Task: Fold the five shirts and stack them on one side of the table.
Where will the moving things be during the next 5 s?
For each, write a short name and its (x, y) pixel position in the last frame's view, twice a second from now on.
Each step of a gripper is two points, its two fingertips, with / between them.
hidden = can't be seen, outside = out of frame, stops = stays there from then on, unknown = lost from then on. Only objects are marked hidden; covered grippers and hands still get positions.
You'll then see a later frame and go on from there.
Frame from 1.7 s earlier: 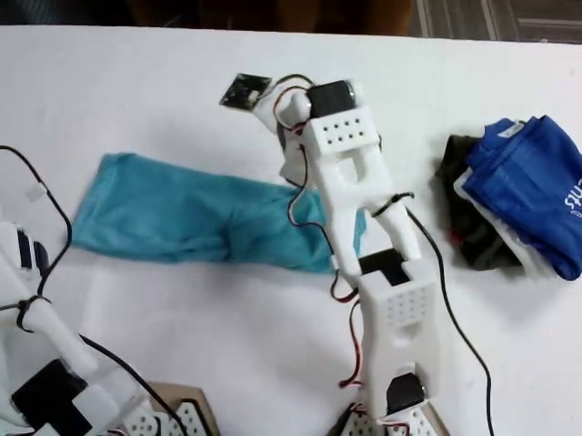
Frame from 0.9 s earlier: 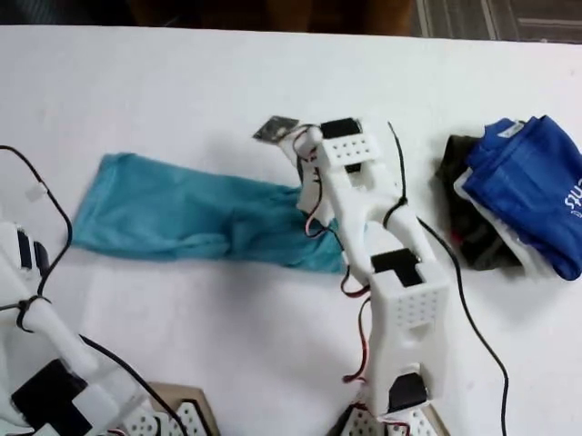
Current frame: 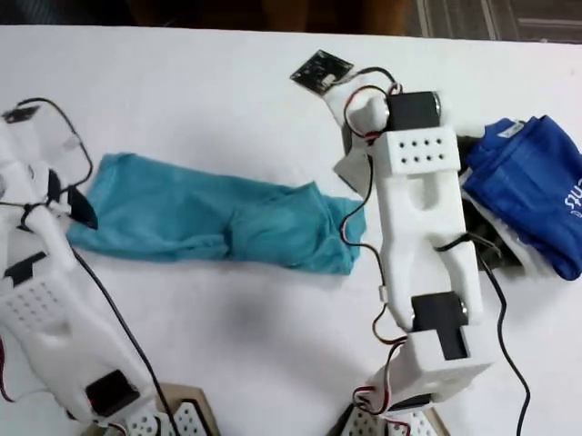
teal shirt: (215, 217) (216, 217) (221, 218) (247, 218) (281, 219) (293, 221) (297, 225) (298, 226) (298, 226) (300, 229) (301, 232)
left gripper: (96, 229)/(56, 238) (109, 238)/(72, 241) (113, 231)/(95, 231) (181, 195)/(171, 194) (298, 213)/(290, 208) (341, 229)/(331, 221) (352, 221)/(332, 206) (291, 213)/(271, 200) (181, 204)/(168, 201) (164, 204)/(153, 202) (171, 206)/(160, 204)
right gripper: (358, 195)/(378, 192) (362, 197)/(383, 193) (364, 197)/(385, 193) (397, 193)/(418, 191) (443, 191)/(464, 193) (465, 192)/(486, 195) (471, 187)/(492, 190) (424, 200)/(445, 200) (341, 227)/(362, 221) (326, 246)/(345, 240) (327, 264)/(344, 259)

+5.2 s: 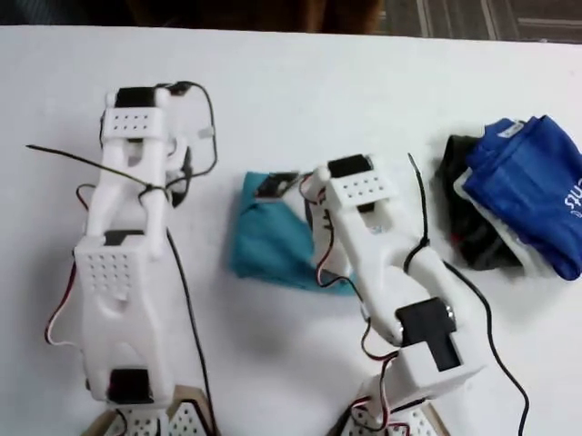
left gripper: (174, 207)/(163, 205) (224, 202)/(213, 199) (245, 209)/(234, 205) (246, 215)/(236, 212) (245, 216)/(235, 212) (241, 216)/(231, 212) (233, 207)/(223, 203) (205, 195)/(194, 192) (166, 183)/(154, 182) (159, 198)/(148, 197) (160, 198)/(149, 197)
right gripper: (327, 271)/(344, 267) (341, 224)/(359, 221) (366, 205)/(385, 204) (351, 203)/(371, 201) (349, 208)/(363, 207) (367, 210)/(378, 210) (376, 203)/(393, 202) (364, 206)/(386, 205) (344, 219)/(368, 219) (341, 229)/(355, 227) (343, 228)/(354, 226)

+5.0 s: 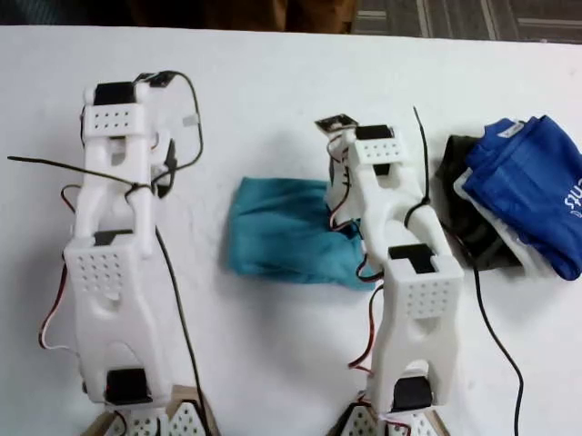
teal shirt: (302, 232) (318, 210) (378, 177) (457, 173) (522, 185) (541, 191) (529, 193) stops
left gripper: (160, 198)/(149, 197) (159, 198)/(148, 197) (154, 199)/(143, 198) (151, 200)/(140, 199) (151, 200)/(140, 199) (150, 200)/(139, 199) (142, 199)/(132, 198) (127, 193)/(116, 192) (133, 241)/(122, 239) (141, 293)/(131, 290) (151, 340)/(141, 336)
right gripper: (343, 228)/(354, 226) (356, 197)/(367, 195) (414, 167)/(425, 167) (504, 175)/(510, 180) (580, 196)/(580, 203) outside (575, 187)/(578, 200) (540, 148)/(558, 157) (464, 207)/(480, 211) (396, 287)/(411, 284) (366, 340)/(378, 335)

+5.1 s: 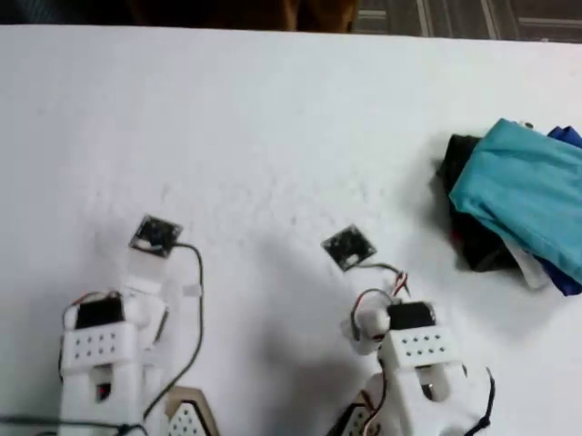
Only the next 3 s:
right gripper: (360, 346)/(373, 342) (360, 347)/(372, 343) (361, 346)/(373, 343) (368, 344)/(381, 342) (376, 342)/(389, 342) stops

